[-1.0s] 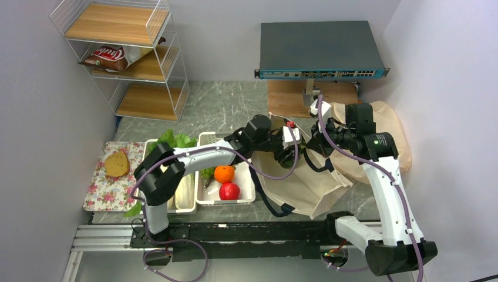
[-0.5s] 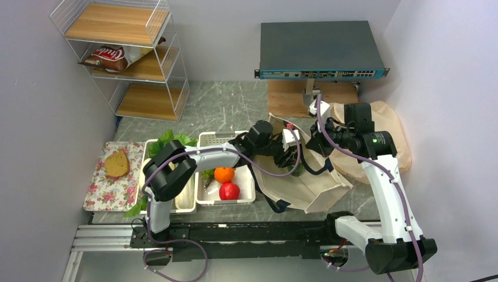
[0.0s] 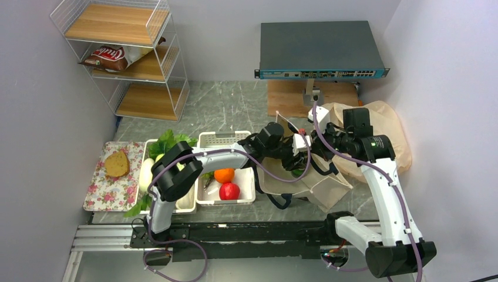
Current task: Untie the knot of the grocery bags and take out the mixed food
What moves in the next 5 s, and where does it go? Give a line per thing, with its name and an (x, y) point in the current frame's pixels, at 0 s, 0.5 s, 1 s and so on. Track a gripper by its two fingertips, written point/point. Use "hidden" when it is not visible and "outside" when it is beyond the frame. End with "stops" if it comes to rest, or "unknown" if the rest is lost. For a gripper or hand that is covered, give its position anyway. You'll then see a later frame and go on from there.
green glass bottle: (297, 166) (298, 166) (299, 166) (300, 165) (302, 165) (300, 166) (301, 161) (301, 148) (278, 107) (212, 67) (150, 44)
canvas tote bag with navy handles: (303, 166) (305, 166) (305, 166) (307, 165) (306, 165) (305, 164) (306, 163) (306, 162) (308, 160) stops
robot's left gripper: (306, 157)/(307, 167) (307, 157)/(308, 168) (310, 153)/(312, 168) (312, 152)/(315, 166) (318, 150)/(319, 153) (310, 154)/(312, 159) (309, 150)/(311, 155) (312, 134)/(313, 140) (289, 80)/(291, 86) (211, 39)/(216, 42) (129, 0)/(137, 3)
robot's right gripper: (310, 150)/(310, 150) (311, 153)/(311, 153) (312, 151)/(312, 151) (314, 149)/(314, 149) (314, 148)/(314, 148) (312, 150)/(312, 150) (313, 148)/(313, 148) (315, 141)/(315, 141) stops

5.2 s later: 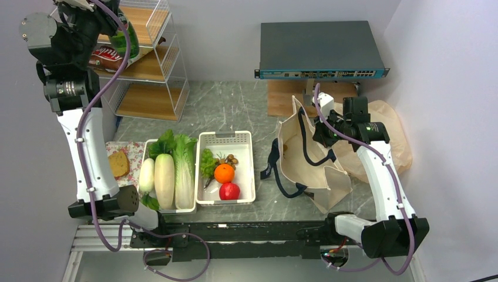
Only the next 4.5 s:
green glass bottle: (123, 34) (117, 19) (116, 10) (123, 12) (128, 11) stops
canvas tote bag with navy handles: (310, 158) (311, 158) (312, 157) (313, 157) (313, 157) (313, 157) (317, 155) (327, 151) stops
robot's left gripper: outside outside outside outside outside outside outside (85, 23)/(124, 36) (128, 106)/(152, 109) (161, 121)/(182, 131)
robot's right gripper: (314, 138)/(314, 138) (313, 137)/(313, 137) (313, 135)/(313, 135) (313, 133)/(313, 133) (312, 132)/(312, 132) (313, 132)/(313, 132) (319, 129)/(319, 129) (344, 127)/(359, 126) (339, 118)/(360, 115) (327, 127)/(348, 119)

